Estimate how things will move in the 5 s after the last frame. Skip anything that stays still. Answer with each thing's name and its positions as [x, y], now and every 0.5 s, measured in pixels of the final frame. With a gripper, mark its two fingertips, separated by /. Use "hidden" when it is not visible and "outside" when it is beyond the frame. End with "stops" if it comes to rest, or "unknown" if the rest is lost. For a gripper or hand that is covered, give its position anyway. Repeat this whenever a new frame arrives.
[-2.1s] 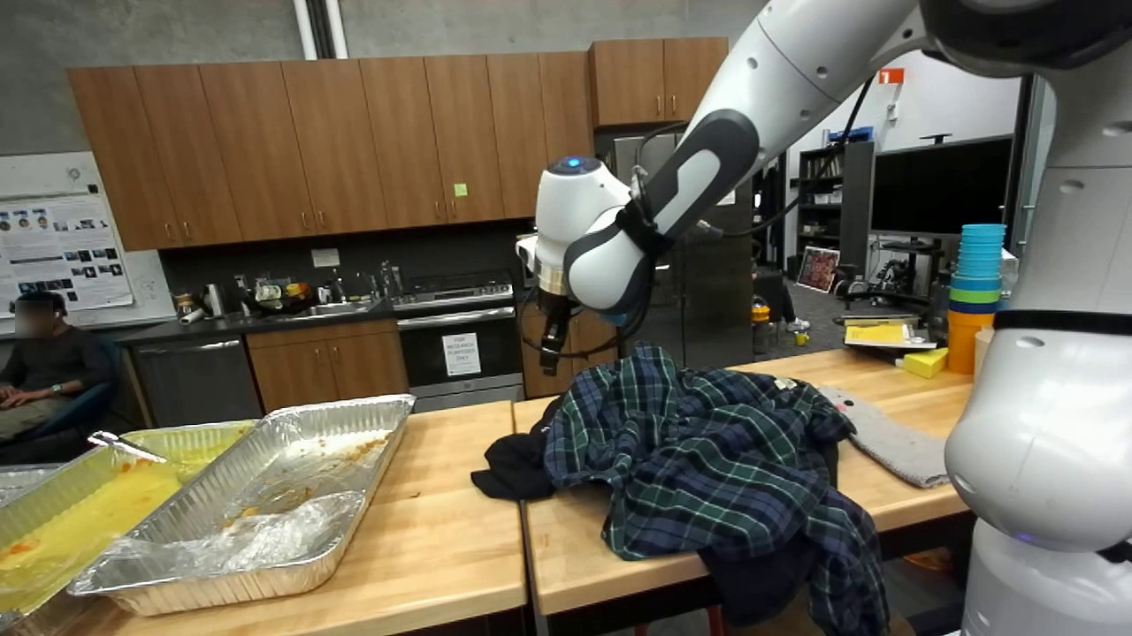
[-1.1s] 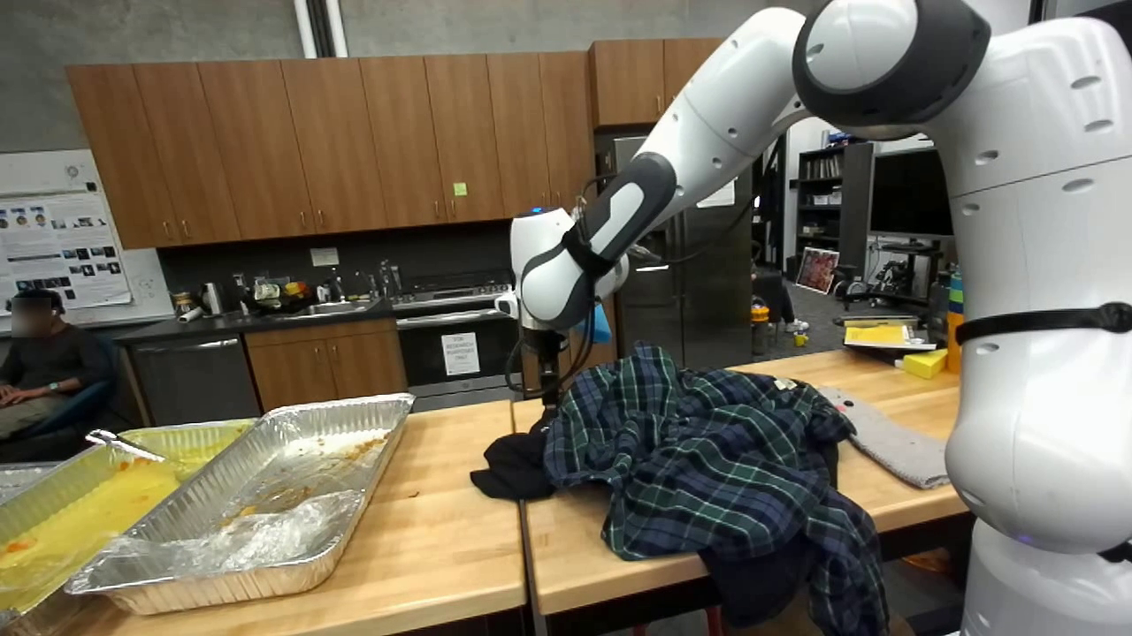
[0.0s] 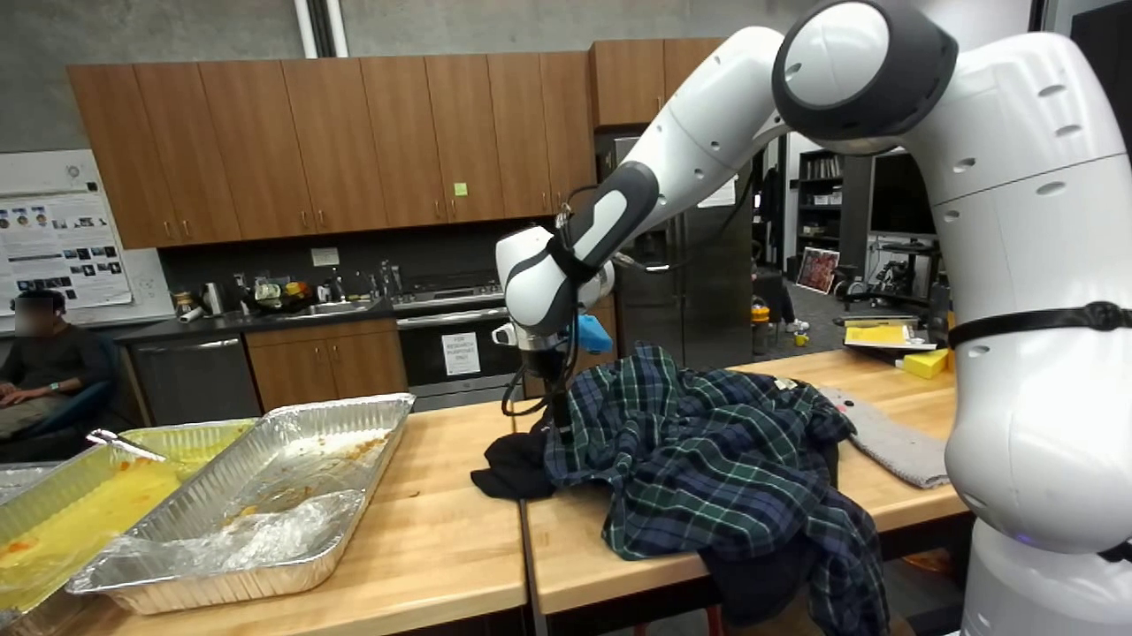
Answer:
gripper: [562, 417]/[568, 442] [560, 422]/[572, 446] [537, 445]/[565, 462] [547, 456]/[582, 465] [540, 431]/[565, 450] [549, 405]/[563, 433] [565, 383]/[569, 418] [599, 392]/[589, 429] [595, 400]/[571, 431] [604, 397]/[578, 427] [593, 404]/[571, 434]

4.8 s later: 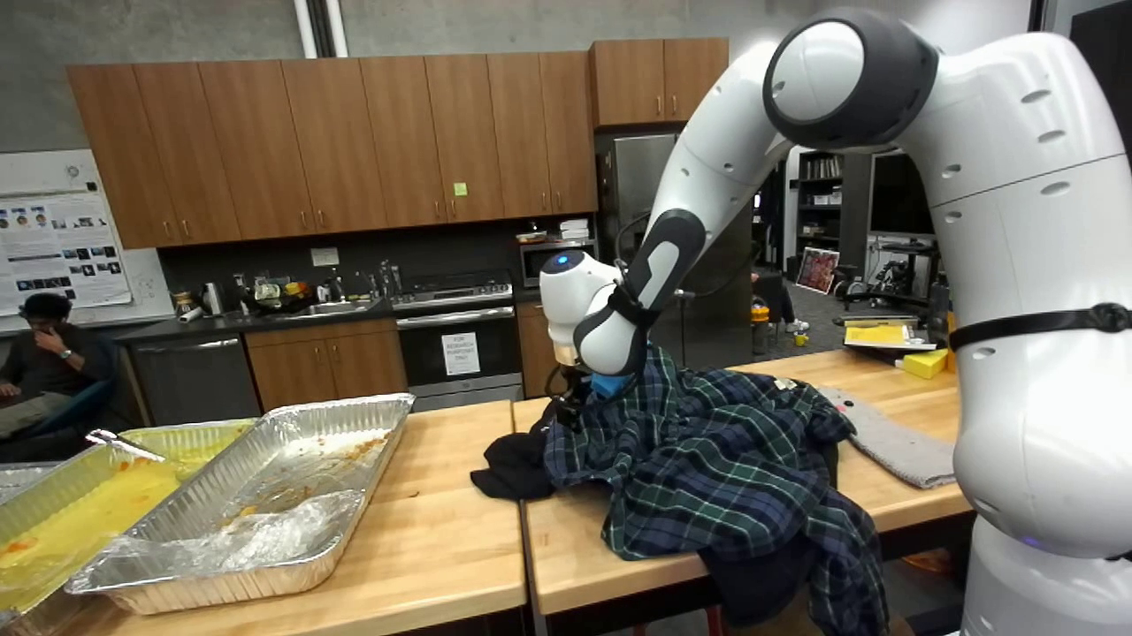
gripper: [601, 400]/[577, 430] [585, 408]/[566, 436] [582, 411]/[568, 432] [573, 398]/[558, 420] [587, 399]/[577, 414] [608, 395]/[586, 426] [608, 399]/[585, 428] [602, 413]/[593, 423] [598, 417]/[596, 419] [593, 399]/[576, 416] [612, 392]/[582, 422]

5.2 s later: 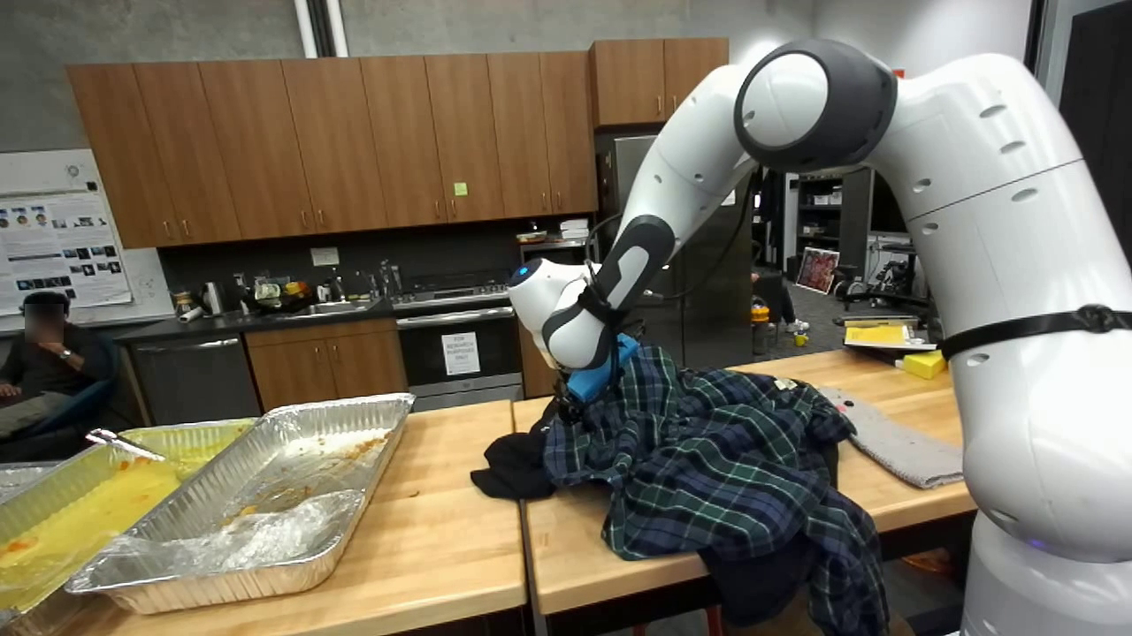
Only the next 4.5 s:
green and navy plaid shirt: [707, 463] [707, 463] [707, 463] [707, 463] [704, 463] [688, 459] [679, 459] stops
gripper: [618, 398]/[588, 428] [614, 411]/[589, 436] [601, 423]/[593, 431] [594, 426]/[594, 427] [574, 413]/[574, 413] [520, 371]/[520, 371] [495, 369]/[493, 373] [504, 363]/[494, 385] [525, 376]/[513, 411] [593, 385]/[584, 420]

